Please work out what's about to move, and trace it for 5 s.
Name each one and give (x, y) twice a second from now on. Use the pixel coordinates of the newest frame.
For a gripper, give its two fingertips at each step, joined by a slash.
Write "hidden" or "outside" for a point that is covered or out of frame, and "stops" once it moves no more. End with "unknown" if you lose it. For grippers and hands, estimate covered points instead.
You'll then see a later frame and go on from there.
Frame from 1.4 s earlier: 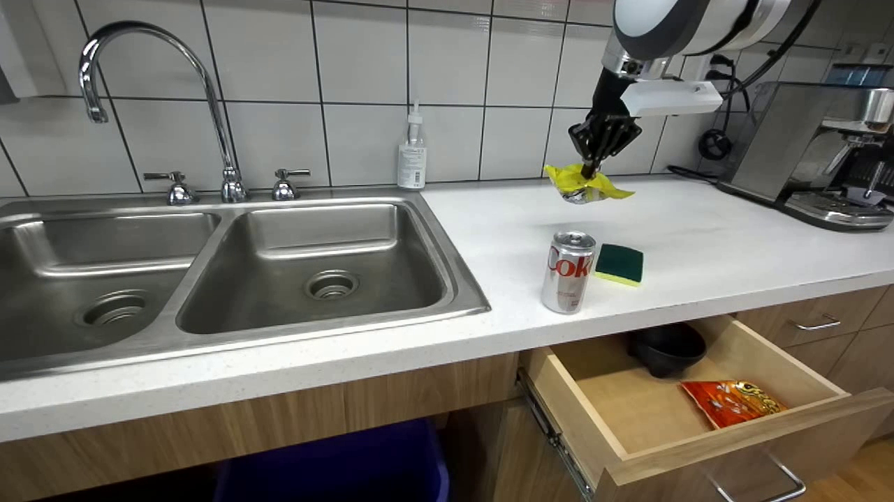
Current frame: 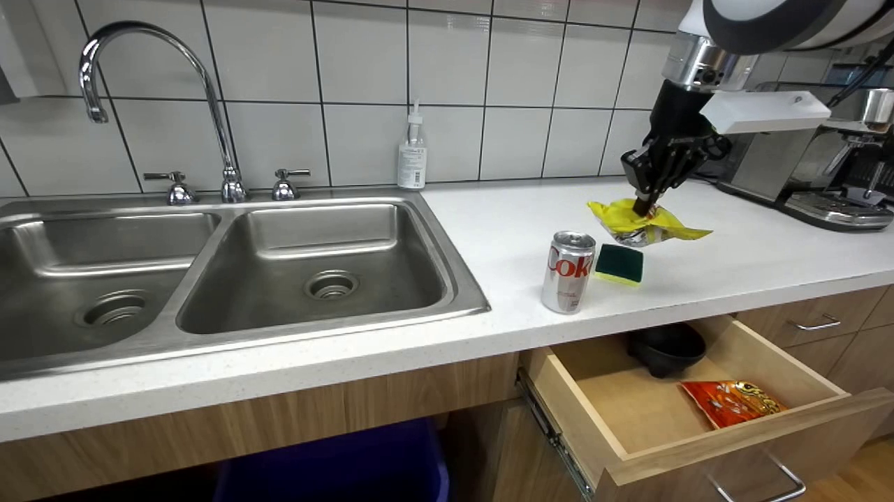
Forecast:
yellow chip bag: (643, 223) (674, 242) (705, 261) (735, 283) (741, 317) (725, 345) (707, 370) (687, 379) (672, 375) (655, 383) (647, 393)
gripper: (641, 212)/(641, 212) (671, 226)/(671, 226) (705, 243)/(704, 243) (723, 268)/(722, 268) (735, 300)/(734, 300) (715, 328)/(715, 329) (695, 353)/(695, 353) (675, 358)/(675, 359) (661, 352)/(661, 352) (658, 348)/(649, 359) (662, 334)/(638, 362)

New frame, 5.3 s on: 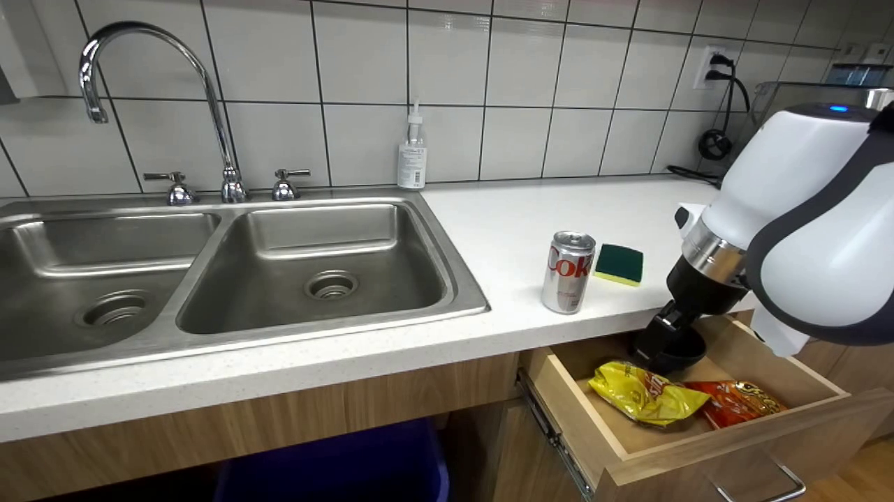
gripper: (668, 331)/(641, 361) (705, 329)/(673, 355) (731, 319)/(690, 335) (742, 317)/(700, 331) (744, 320)/(702, 335) (764, 346)/(723, 366) (792, 368)/(752, 391) (811, 377)/(769, 398) (829, 399)/(785, 420) (845, 437)/(801, 461) (855, 462)/(812, 489)

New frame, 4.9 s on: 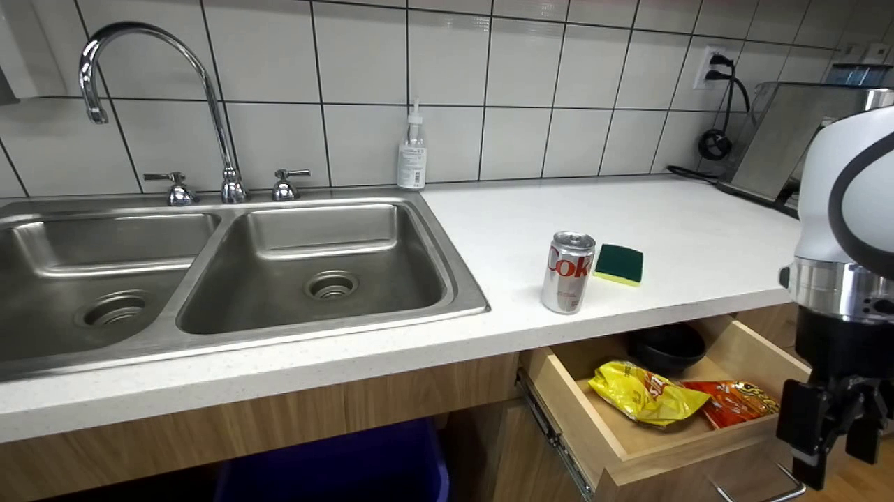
yellow chip bag: (647, 393) (647, 393) (647, 393) (645, 392) (636, 384) (627, 375) (616, 364) (604, 352) (594, 342) (587, 335) hidden
wooden drawer with metal handle: (698, 411) (698, 411) (698, 411) (697, 410) (687, 403) (677, 396) (665, 386) (651, 376) (640, 368) (629, 360) (620, 353)
orange Cheetos bag: (732, 404) (732, 404) (732, 404) (729, 403) (717, 393) (706, 383) (692, 371) (679, 360) hidden hidden hidden
black bowl: (666, 349) (666, 349) (666, 349) (665, 347) (657, 340) (649, 334) hidden hidden hidden hidden hidden
gripper: (854, 457)/(810, 483) (853, 466)/(811, 494) (836, 460)/(794, 488) (812, 445)/(771, 471) (794, 429)/(753, 454) (779, 413)/(738, 436) (760, 395)/(722, 420) (739, 380)/(702, 402) (720, 365)/(680, 383) (704, 353)/(662, 368) (689, 343)/(647, 355)

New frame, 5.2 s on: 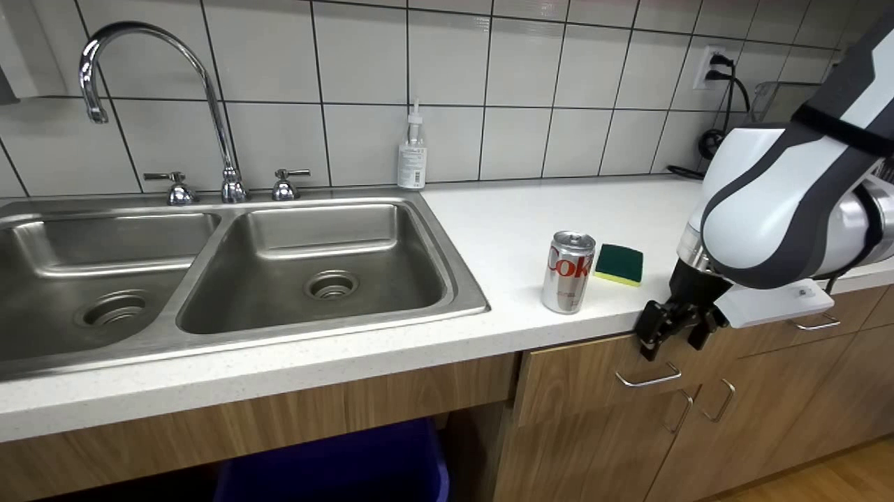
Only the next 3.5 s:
gripper: (690, 345)/(649, 357) (691, 346)/(649, 358) (691, 342)/(649, 354) (716, 351)/(671, 362) (745, 362)/(697, 374) (765, 360)/(718, 374) (777, 322)/(730, 336) (787, 291)/(738, 304)

